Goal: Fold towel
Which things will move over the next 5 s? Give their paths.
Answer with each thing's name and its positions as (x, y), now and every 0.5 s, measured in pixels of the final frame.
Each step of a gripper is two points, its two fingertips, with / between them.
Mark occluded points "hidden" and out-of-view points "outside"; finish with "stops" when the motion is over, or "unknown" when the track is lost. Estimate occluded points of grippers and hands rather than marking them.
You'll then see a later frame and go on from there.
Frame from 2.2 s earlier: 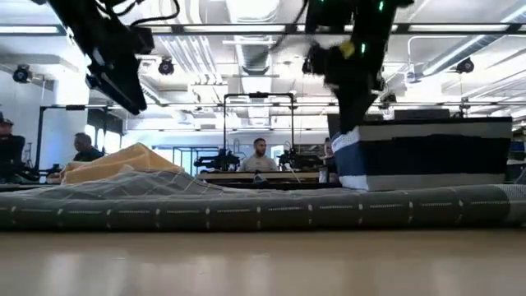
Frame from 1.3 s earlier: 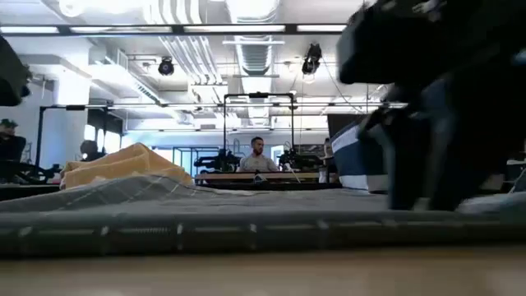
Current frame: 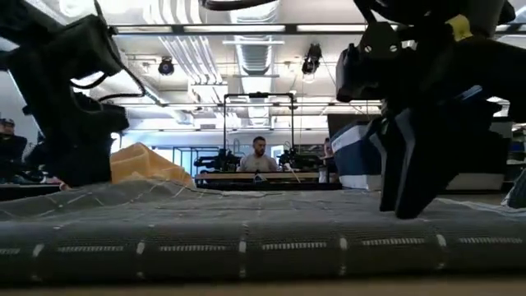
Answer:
grey checked towel: (260, 232) (251, 224) (252, 225) (252, 227) (253, 228) (253, 229) (253, 229) (250, 221) (252, 221) (254, 224) (253, 231)
left gripper: (81, 196)/(100, 193) (158, 175)/(164, 169) (155, 162)/(162, 155) (153, 148)/(160, 140) (151, 141)/(158, 133) (150, 160)/(156, 154) (149, 179)/(154, 175) (123, 156)/(127, 153) (92, 144)/(97, 141) (54, 153)/(59, 149) (0, 208)/(1, 203)
right gripper: (405, 218)/(386, 210) (399, 218)/(382, 209) (397, 218)/(381, 209) (396, 218)/(380, 209) (395, 218)/(379, 209) (394, 217)/(378, 208) stops

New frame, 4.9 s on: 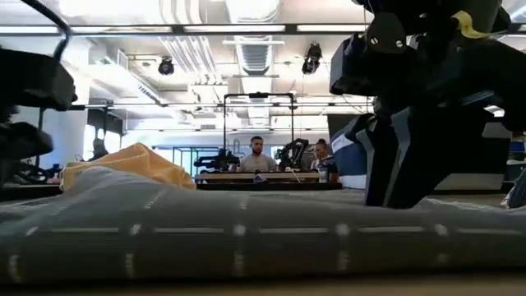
grey checked towel: (253, 229) (251, 235) (253, 237) (257, 237) (258, 238) (258, 238) (256, 237) (250, 233) (244, 228) (246, 234) (245, 237)
left gripper: (0, 208)/(2, 203) (0, 206)/(0, 201) (20, 197)/(38, 192) (6, 178)/(8, 174) (32, 157)/(45, 153) (47, 187)/(70, 184) (59, 188)/(84, 184) (61, 178)/(70, 175) (51, 147)/(61, 144) (38, 151)/(45, 147) (6, 183)/(8, 179)
right gripper: (391, 214)/(371, 207) (409, 214)/(391, 208) (325, 197)/(317, 192) (340, 200)/(330, 196) (320, 180)/(310, 174) (368, 207)/(352, 195) (367, 209)/(352, 195) (363, 207)/(348, 194) (350, 200)/(335, 191) (327, 195)/(316, 190) (313, 197)/(306, 195)

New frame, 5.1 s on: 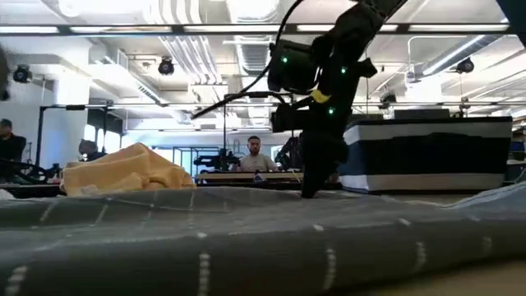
grey checked towel: (245, 238) (245, 237) (245, 237) (254, 241) (260, 243) (260, 243) (260, 243) (260, 243) (260, 242) (251, 232) (241, 220)
left gripper: (0, 189)/(0, 185) (0, 119)/(0, 115) (35, 180)/(47, 176) (38, 191)/(52, 187) (37, 169)/(49, 165) (33, 156)/(42, 153) (44, 180)/(55, 179) (52, 191)/(62, 190) (53, 183)/(60, 180) (36, 165)/(40, 163) (13, 146)/(15, 143)
right gripper: (310, 197)/(304, 196) (308, 172)/(303, 169) (351, 200)/(340, 198) (364, 193)/(355, 190) (353, 180)/(345, 177) (331, 175)/(325, 172) (337, 185)/(328, 182) (343, 192)/(334, 190) (350, 196)/(344, 193) (337, 179)/(332, 176) (320, 156)/(315, 154)

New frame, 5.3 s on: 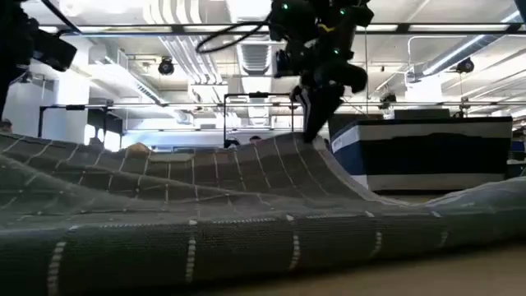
grey checked towel: (234, 212) (228, 209) (229, 215) (240, 231) (242, 233) (255, 242) (260, 245) stops
left gripper: (0, 134)/(0, 131) (0, 119)/(0, 116) (0, 122)/(0, 120) (0, 119)/(1, 114) (0, 145)/(4, 134) (0, 194)/(1, 186) (0, 184)/(0, 177) (0, 152)/(0, 144) outside outside outside
right gripper: (310, 143)/(305, 141) (302, 152)/(297, 149) (289, 160)/(284, 156) (299, 150)/(291, 149) (366, 156)/(345, 165) (434, 193)/(405, 198) (380, 135)/(362, 134) (330, 64)/(322, 59) (447, 92)/(435, 87) (481, 182)/(464, 174) (484, 219)/(468, 212)

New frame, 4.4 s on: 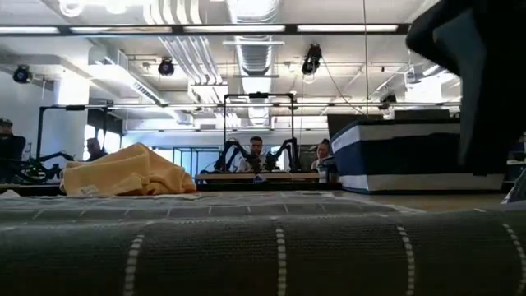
grey checked towel: (260, 245) (260, 245) (254, 221) (260, 154) (249, 144) (230, 172) (226, 194) (226, 201) (226, 209) (227, 209) (233, 209)
left gripper: outside outside outside outside outside (0, 132)/(0, 128) (0, 167)/(0, 163) (0, 152)/(0, 148) (7, 126)/(31, 125) (0, 196)/(4, 192) (0, 173)/(0, 169)
right gripper: (481, 175)/(463, 167) (484, 212)/(467, 205) (510, 214)/(499, 207) outside (418, 116)/(410, 112) (385, 157)/(377, 153) (370, 187)/(362, 183) (355, 183)/(345, 178) (362, 164)/(346, 157) (385, 195)/(365, 189) (393, 169)/(368, 173)

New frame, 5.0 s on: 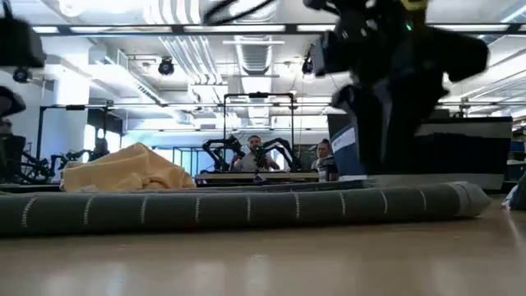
grey checked towel: (233, 209) (233, 209) (233, 209) (233, 209) (233, 209) (233, 208) (234, 206) (235, 198) (233, 200) (236, 202) (237, 204)
left gripper: (0, 173)/(0, 169) (0, 173)/(12, 170) (0, 171)/(20, 167) (0, 193)/(14, 190) (0, 194)/(11, 190) (0, 191)/(4, 188) (0, 187)/(3, 184) (10, 164)/(21, 162) (26, 185)/(35, 183) (21, 153)/(46, 149) (26, 184)/(46, 179)
right gripper: (393, 169)/(368, 173) (468, 175)/(426, 174) (364, 167)/(348, 161) (368, 186)/(355, 181) (371, 185)/(358, 181) (374, 182)/(363, 180) (373, 186)/(365, 183) (377, 188)/(371, 185) (372, 185)/(367, 182) (377, 171)/(367, 168) (338, 192)/(327, 188)

